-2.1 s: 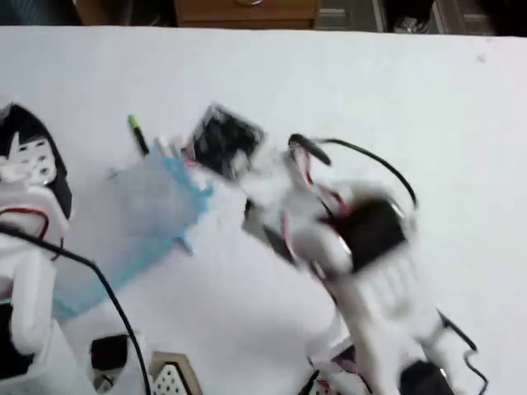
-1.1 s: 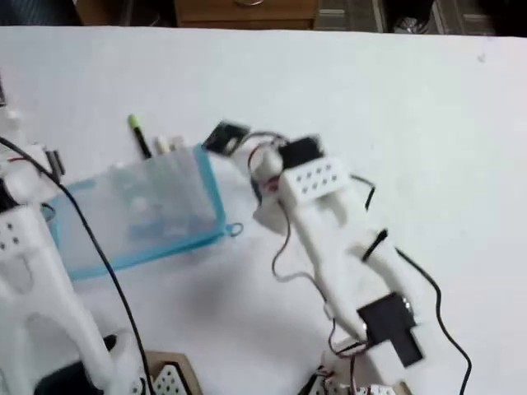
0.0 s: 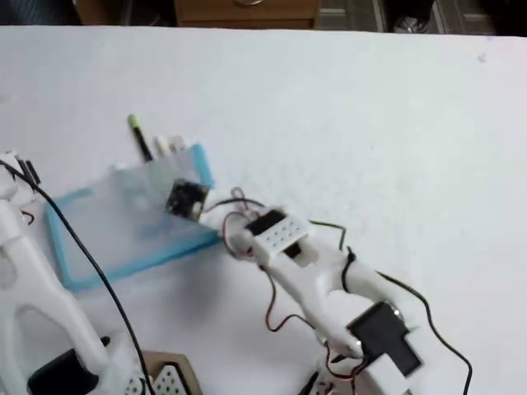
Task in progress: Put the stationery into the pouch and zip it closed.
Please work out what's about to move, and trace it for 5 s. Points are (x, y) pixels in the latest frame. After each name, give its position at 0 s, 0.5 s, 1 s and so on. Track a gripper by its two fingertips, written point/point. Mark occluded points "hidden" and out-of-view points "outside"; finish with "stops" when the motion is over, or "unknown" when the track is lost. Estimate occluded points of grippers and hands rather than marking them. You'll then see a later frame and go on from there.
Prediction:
translucent blue zipper pouch: (133, 220) (136, 212) (139, 205) (137, 209) (136, 211) (134, 211) (135, 217) (136, 233) (129, 253) (118, 259) (115, 259)
left gripper: (21, 191)/(37, 188) (21, 186)/(37, 183) (21, 182)/(37, 178) (44, 178)/(59, 160) (72, 153)/(95, 131) (89, 150)/(105, 136) (84, 167)/(92, 162) (70, 192)/(78, 192) (50, 224)/(57, 224) (28, 238)/(34, 238) (24, 239)/(31, 239)
right gripper: (222, 230)/(231, 224) (204, 211)/(211, 205) (185, 192)/(191, 186) (177, 191)/(183, 185) (176, 192)/(182, 186) (176, 192)/(182, 186) (177, 193)/(191, 175) (184, 193)/(216, 146) (226, 170)/(252, 143) (197, 174)/(219, 157) (180, 183)/(201, 168)

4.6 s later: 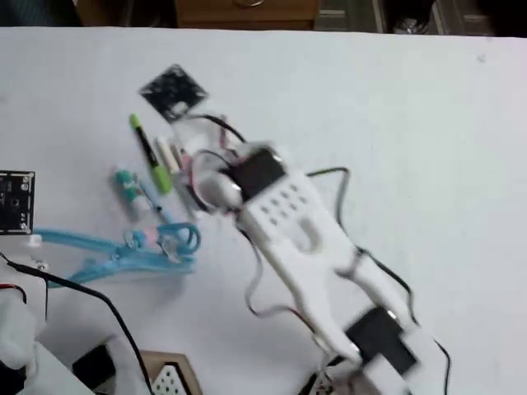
translucent blue zipper pouch: (115, 260) (115, 258) (124, 254) (133, 252) (132, 252) (129, 249) (128, 245) (134, 239) stops
cream pen: (179, 179) hidden hidden (176, 171) (187, 117) (227, 95) (252, 115) (179, 144) (130, 137) hidden hidden
left gripper: (23, 240)/(30, 240) (25, 239)/(31, 239) (49, 233)/(55, 233) (75, 228)/(81, 228) (74, 227)/(81, 228) (60, 222)/(67, 222) (48, 214)/(55, 214) (63, 207)/(69, 207) stops
right gripper: (188, 177)/(209, 160) (178, 185)/(199, 170) (179, 191)/(193, 182) (182, 193)/(190, 188) (197, 156)/(206, 152) (229, 142)/(241, 138) (243, 164)/(259, 159) (172, 192)/(189, 182) (132, 186)/(153, 175) (147, 173)/(174, 155) (161, 160)/(196, 135)

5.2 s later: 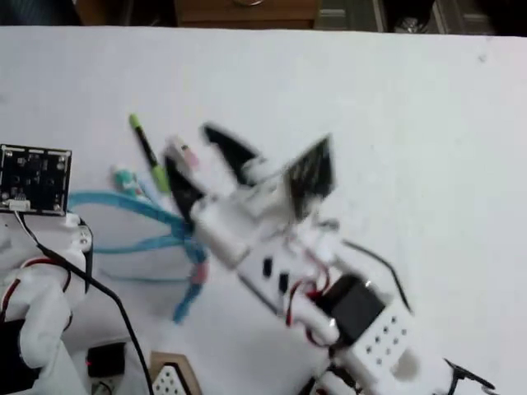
pink eraser: (186, 154) (186, 154) hidden hidden hidden hidden hidden (272, 196) (229, 193) (186, 190) (143, 188)
right gripper: (167, 155)/(204, 127) (186, 138)/(224, 125) (180, 161)/(209, 149) (181, 169)/(203, 159) (185, 167)/(199, 160) (190, 163)/(204, 156) (228, 189)/(246, 181) (265, 215)/(288, 205) (223, 213)/(245, 202) (181, 210)/(203, 199) (138, 208)/(160, 196)

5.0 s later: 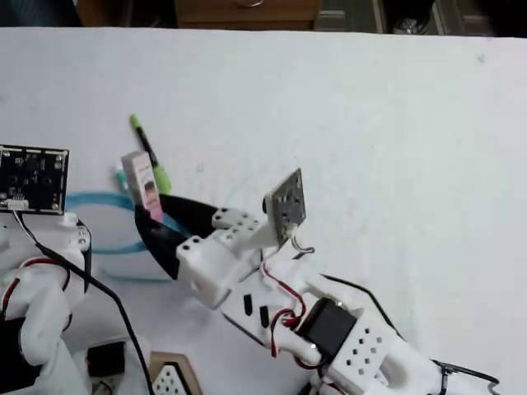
green and black marker: (150, 154) (150, 154) (150, 154) (150, 154) (150, 154) (150, 154) (150, 154) (184, 156) (221, 188) (257, 220) (280, 240)
right gripper: (138, 208)/(160, 196) (132, 222)/(157, 199) (126, 236)/(154, 202) (147, 195)/(181, 168) (168, 155)/(203, 140) (163, 171)/(187, 159) (157, 186)/(170, 179) (190, 181)/(199, 176) (220, 200)/(230, 195) (250, 219)/(261, 214) (266, 227)/(280, 221)

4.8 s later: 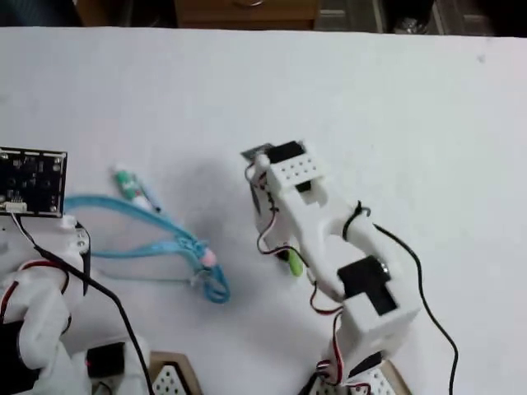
green and black marker: (279, 239) (281, 241) (280, 241) (283, 207) (253, 185) (216, 166) (211, 160) (244, 165) (235, 164) (168, 168) (153, 196)
right gripper: (268, 230)/(280, 225) (262, 222)/(281, 214) (259, 210)/(269, 206) (270, 172)/(280, 169) (247, 144)/(263, 141) (215, 118)/(238, 115) (209, 112)/(236, 107) (244, 129)/(270, 124) (238, 141)/(263, 135) (166, 143)/(191, 132) (144, 176)/(167, 163)

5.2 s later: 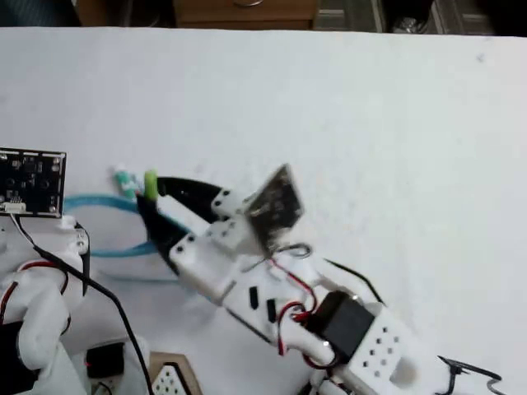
green and white glue stick: (132, 192) (132, 192) (132, 192) (132, 192) hidden hidden hidden hidden (178, 84) (226, 94) (265, 180)
light blue pen: (161, 213) (161, 213) (161, 213) hidden hidden (175, 208) stops
right gripper: (137, 196)/(159, 179) (138, 125)/(180, 98) (137, 152)/(175, 126) (132, 201)/(159, 182) (133, 208)/(147, 200) (189, 188)/(204, 179) (170, 184)/(185, 176) (151, 181)/(166, 172) (175, 108)/(195, 98) (218, 117)/(243, 105) (258, 197)/(280, 186)

